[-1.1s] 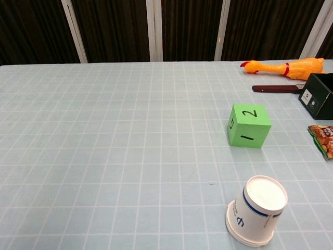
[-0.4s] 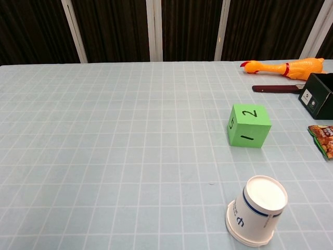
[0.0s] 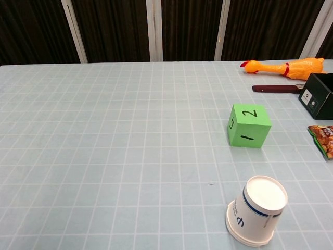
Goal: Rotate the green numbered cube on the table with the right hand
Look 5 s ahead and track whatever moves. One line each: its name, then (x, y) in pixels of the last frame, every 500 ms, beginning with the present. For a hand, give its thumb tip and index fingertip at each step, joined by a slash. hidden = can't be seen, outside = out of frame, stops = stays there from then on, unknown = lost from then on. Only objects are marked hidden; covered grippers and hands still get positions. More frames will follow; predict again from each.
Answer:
green numbered cube: (249, 126) (249, 126) (249, 126) (249, 126) (249, 126) (247, 124) (243, 123) (236, 123) (228, 126) (224, 127) (222, 127)
five-fingered robot hand: outside outside (332, 112)/(297, 105) (324, 124)/(278, 115) (315, 125)/(268, 114) (309, 120)/(263, 109) (311, 113)/(258, 107) (301, 111)/(246, 104) (287, 109)/(233, 104) (277, 105)/(224, 103) (271, 103)/(218, 105)

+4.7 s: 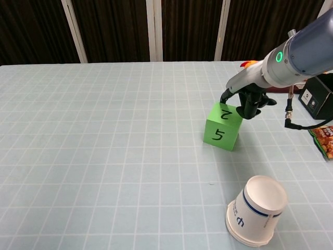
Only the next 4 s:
green numbered cube: (223, 127) (221, 128) (221, 132) (221, 137) (222, 143) (222, 147) stops
five-fingered robot hand: (275, 103)/(222, 103) (268, 103)/(214, 106) (262, 105)/(208, 110) (262, 108)/(207, 117) (264, 114)/(205, 129) (255, 116)/(196, 130) (235, 73)/(185, 69) outside outside

